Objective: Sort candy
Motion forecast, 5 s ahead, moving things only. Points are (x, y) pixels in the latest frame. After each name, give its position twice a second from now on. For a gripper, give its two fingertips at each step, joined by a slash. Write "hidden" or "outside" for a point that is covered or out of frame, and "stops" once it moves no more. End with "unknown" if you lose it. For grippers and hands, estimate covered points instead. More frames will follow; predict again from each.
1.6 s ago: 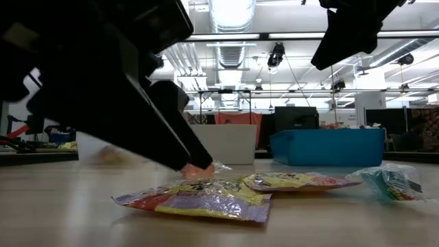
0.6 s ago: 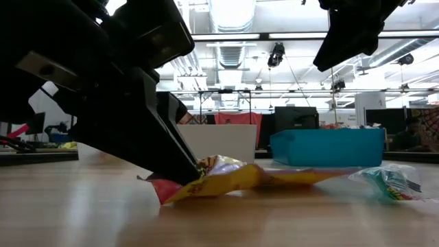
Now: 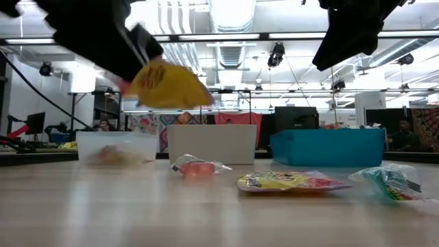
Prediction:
yellow and purple candy packet: (167, 86) (146, 103) (126, 120) (119, 128) (121, 129) (123, 152) stops
robot's left gripper: (158, 94)/(154, 92) (141, 76)/(141, 76) (118, 113)/(120, 114) (119, 120)/(120, 121) (119, 123)/(121, 125) (115, 121)/(123, 125) (129, 105)/(132, 104) (164, 50)/(160, 35) (188, 110)/(192, 108) (189, 149)/(195, 155) (187, 164)/(191, 169)

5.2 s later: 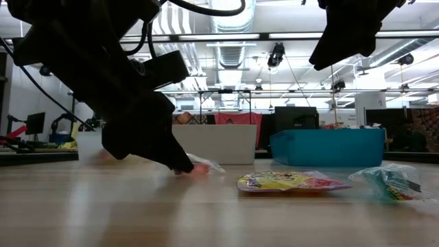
pink candy in clear wrapper: (195, 166) (224, 115) (237, 75) (248, 50) (252, 48) (263, 53) (274, 56) (281, 54) (283, 62) (283, 73) (299, 114)
robot's left gripper: (188, 166)/(190, 167) (216, 114)/(216, 114) (234, 74)/(235, 75) (248, 49)/(249, 49) (250, 49)/(251, 49) (261, 61)/(262, 61) (281, 49)/(282, 49) (278, 53)/(279, 53) (275, 62)/(282, 61) (272, 70)/(292, 63) (254, 92)/(276, 91)
robot's right gripper: (313, 64)/(317, 69) (298, 41)/(299, 51) (294, 36)/(294, 50) (290, 27)/(290, 42) (290, 27)/(290, 42) (289, 23)/(289, 39) (288, 29)/(288, 45) (290, 41)/(290, 42) (290, 40)/(290, 40) (286, 51)/(286, 51) (297, 97)/(297, 97)

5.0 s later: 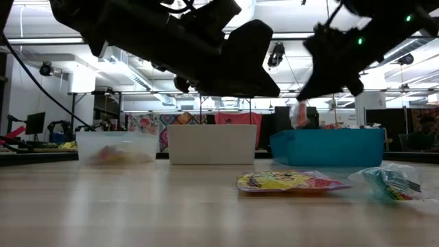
pink candy in clear wrapper: (299, 114) (316, 128) hidden hidden hidden hidden hidden hidden hidden hidden hidden
yellow candy packet: hidden hidden hidden hidden hidden hidden hidden hidden (53, 78) (109, 87) (130, 114)
robot's left gripper: (254, 92)/(276, 91) (258, 96)/(278, 95) (224, 118)/(229, 120) (67, 143)/(45, 133) outside outside outside outside (30, 90)/(30, 90) (126, 78)/(126, 78) (134, 107)/(134, 107)
robot's right gripper: (297, 97)/(297, 97) (316, 114)/(316, 114) (309, 110)/(314, 111) (303, 105)/(312, 108) stops

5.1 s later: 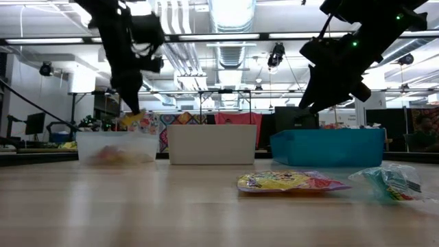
yellow candy packet: (132, 120) (129, 141) (128, 149) stops
green candy in clear wrapper: hidden hidden hidden hidden hidden hidden hidden hidden hidden (424, 80) (387, 91)
robot's left gripper: (137, 112)/(137, 112) (131, 134)/(131, 134) (130, 134)/(133, 135) (142, 103)/(146, 102) (154, 59)/(157, 54) (153, 58)/(156, 53) (154, 67)/(158, 64) (155, 69)/(158, 66) (158, 75)/(162, 72) (163, 78)/(166, 75) (166, 71)/(169, 67)
robot's right gripper: (303, 106)/(311, 111) (297, 96)/(304, 101) (296, 65)/(301, 73) (406, 34)/(401, 54) outside outside outside outside outside outside (326, 85)/(326, 85)

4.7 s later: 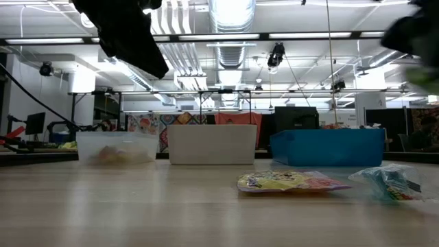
green candy in clear wrapper: (424, 80) (362, 99) (312, 113) hidden hidden hidden hidden hidden hidden hidden hidden
robot's left gripper: (163, 75)/(166, 72) (165, 69)/(168, 64) (161, 61)/(164, 53) (163, 53)/(166, 43) (179, 57)/(182, 48) (226, 79)/(229, 75) (253, 79)/(258, 73) (255, 74)/(266, 57) (254, 77)/(269, 53) (272, 117)/(292, 105) (264, 173)/(277, 183)
robot's right gripper: outside (310, 96)/(310, 96) (314, 113)/(316, 112) (311, 117)/(316, 115) (303, 92)/(307, 95) (311, 60)/(311, 68) (325, 41)/(324, 51) (334, 16)/(331, 30) (333, 14)/(330, 29) (338, 33)/(335, 46) (338, 34)/(335, 47)

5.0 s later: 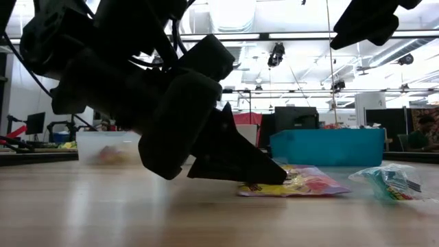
yellow and purple candy packet: (292, 181) (280, 159) (268, 137) (224, 103) (144, 90) (109, 118) (107, 126) (103, 142) (103, 152) stops
robot's left gripper: (264, 173)/(277, 183) (266, 183)/(272, 188) (266, 168)/(267, 169) (225, 94)/(225, 94) (138, 77)/(139, 77) (100, 119)/(102, 120) (107, 112)/(110, 112) (105, 111)/(113, 113) (129, 98)/(135, 95) (129, 71)/(132, 62) (129, 86)/(131, 78)
robot's right gripper: (338, 34)/(335, 47) (336, 31)/(333, 44) (336, 31)/(333, 43) (334, 29)/(332, 42) (331, 29)/(329, 41) (331, 30)/(329, 42) (331, 30)/(330, 42) (332, 31)/(330, 43) (342, 5)/(335, 22) (381, 62)/(357, 71) (416, 141)/(381, 140)

